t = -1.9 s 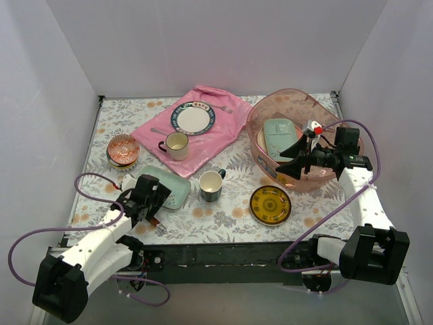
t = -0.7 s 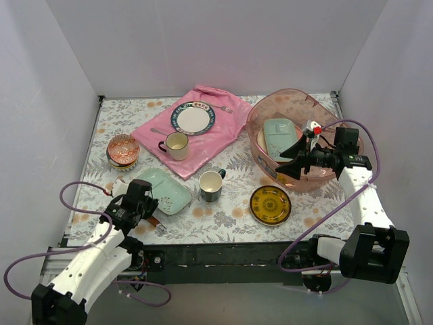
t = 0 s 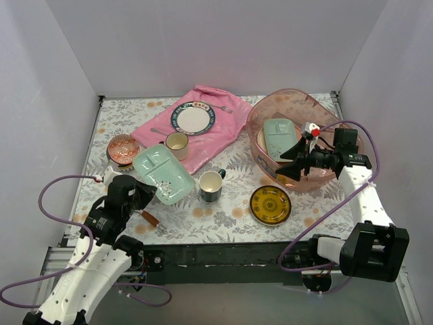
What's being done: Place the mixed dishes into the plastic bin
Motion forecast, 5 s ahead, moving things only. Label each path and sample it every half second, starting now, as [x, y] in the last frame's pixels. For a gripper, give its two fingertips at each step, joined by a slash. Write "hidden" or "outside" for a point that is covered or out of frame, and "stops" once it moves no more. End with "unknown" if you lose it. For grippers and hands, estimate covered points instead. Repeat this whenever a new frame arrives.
pale green divided tray with flower motif: [164, 174] [181, 159] [197, 159] [211, 160] [224, 158] [233, 152] [239, 149] [264, 130] [288, 114] [289, 124] [286, 130]
robot's left gripper: [154, 188]/[155, 187] [169, 173]/[170, 172] [183, 165]/[184, 165] [193, 164]/[194, 164] [207, 166]/[208, 166] [220, 158]/[221, 158] [223, 157]/[224, 157] [206, 147]/[225, 149] [173, 161]/[198, 165] [165, 168]/[189, 172] [164, 168]/[189, 172]
robot's right gripper: [275, 170]/[280, 156] [280, 161]/[285, 145] [273, 159]/[276, 142] [268, 156]/[271, 141] [265, 149]/[270, 137] [248, 152]/[256, 146] [251, 146]/[251, 146] [272, 131]/[272, 131] [302, 110]/[302, 110] [301, 120]/[301, 120] [296, 130]/[296, 130]

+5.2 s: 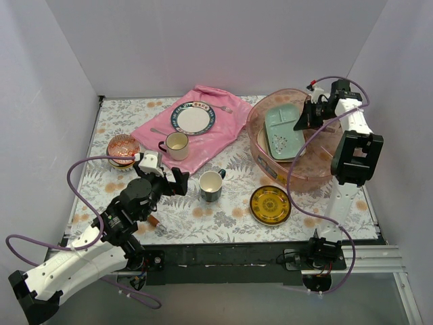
robot's left gripper: [164, 168]/[189, 172] [164, 168]/[189, 172] [164, 168]/[189, 172] [164, 168]/[189, 172] [163, 167]/[188, 172] [163, 167]/[188, 171] [162, 167]/[188, 171] [162, 167]/[188, 171] [163, 167]/[188, 171] [160, 168]/[184, 168] [155, 160]/[180, 156]
robot's right gripper: [295, 129]/[295, 129] [292, 130]/[295, 130] [289, 130]/[295, 131] [287, 132]/[298, 133] [290, 130]/[304, 130] [296, 129]/[311, 126] [298, 131]/[314, 127] [296, 128]/[312, 122] [286, 140]/[297, 127] [279, 161]/[286, 145] [279, 164]/[284, 147]

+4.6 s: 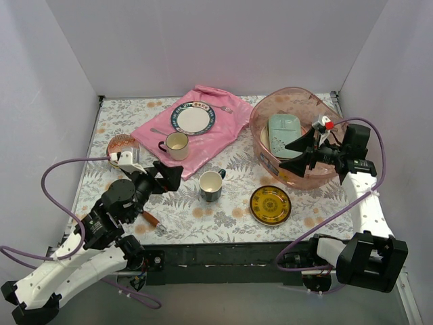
robot's left gripper: [159, 167]/[182, 165] [156, 156]/[182, 151] [139, 146]/[161, 136] [116, 148]/[133, 131] [107, 141]/[125, 131] [104, 138]/[122, 136] [109, 142]/[122, 142] [111, 141]/[115, 141] stops

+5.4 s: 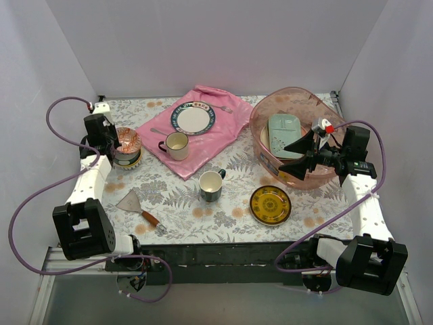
orange patterned bowl: [125, 141] [126, 134] [142, 137] [168, 145] [190, 155] [207, 162] [217, 166] [227, 171] [235, 173] [242, 171] [247, 165]
robot's left gripper: [109, 139]/[111, 139] [109, 136]/[110, 135] [128, 139]/[130, 138] [155, 146]/[156, 146] [179, 154]/[179, 154] [194, 160]/[195, 159] [204, 163]/[205, 163] [213, 169]/[214, 169] [220, 170]/[221, 170] [228, 166]/[230, 166] [230, 160]/[232, 160]
robot's right gripper: [279, 166]/[284, 148] [279, 166]/[284, 148] [279, 166]/[284, 148] [282, 156]/[288, 137] [265, 161]/[269, 141] [261, 157]/[267, 140] [260, 154]/[269, 140] [260, 153]/[271, 140] [260, 152]/[274, 142] [250, 164]/[263, 154] [256, 159]/[257, 159]

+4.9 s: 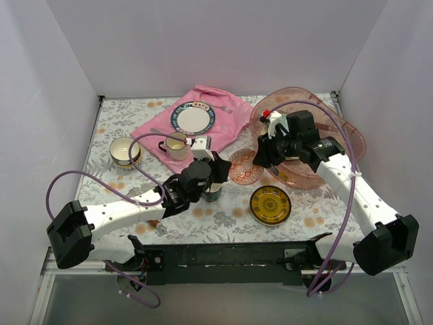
orange patterned bowl: [246, 167] [250, 161] [278, 145] [305, 127] [314, 124] [314, 127] [306, 130] [296, 133] [291, 136] stops
robot's left gripper: [229, 162]/[231, 162] [225, 156]/[243, 157] [210, 155]/[233, 160] [190, 166]/[214, 171] [185, 168]/[209, 172] [183, 173]/[207, 178] [182, 175]/[206, 179] [179, 175]/[204, 177] [177, 176]/[201, 177] [177, 177]/[200, 176] [173, 175]/[194, 172]
robot's right gripper: [253, 162]/[259, 158] [259, 154]/[259, 154] [283, 139]/[283, 139] [313, 118]/[313, 118] [323, 118]/[323, 118] [323, 126]/[323, 126] [311, 132]/[311, 132] [302, 133]/[302, 133] [298, 135]/[299, 135] [294, 137]/[301, 136] [300, 125]/[316, 120]

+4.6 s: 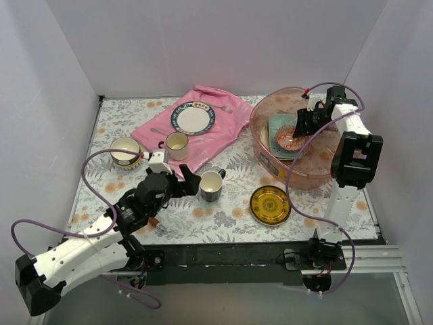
robot's left gripper: [177, 178]/[200, 176] [172, 175]/[193, 172] [163, 167]/[185, 162] [157, 162]/[179, 155] [149, 158]/[170, 148] [147, 152]/[167, 143] [143, 152]/[161, 142] [127, 149]/[144, 132] [107, 157]/[121, 140] [111, 159]/[118, 152] [113, 160]/[115, 158]
robot's right gripper: [293, 137]/[302, 135] [302, 123]/[318, 117] [284, 153]/[296, 137] [278, 172]/[285, 153] stops

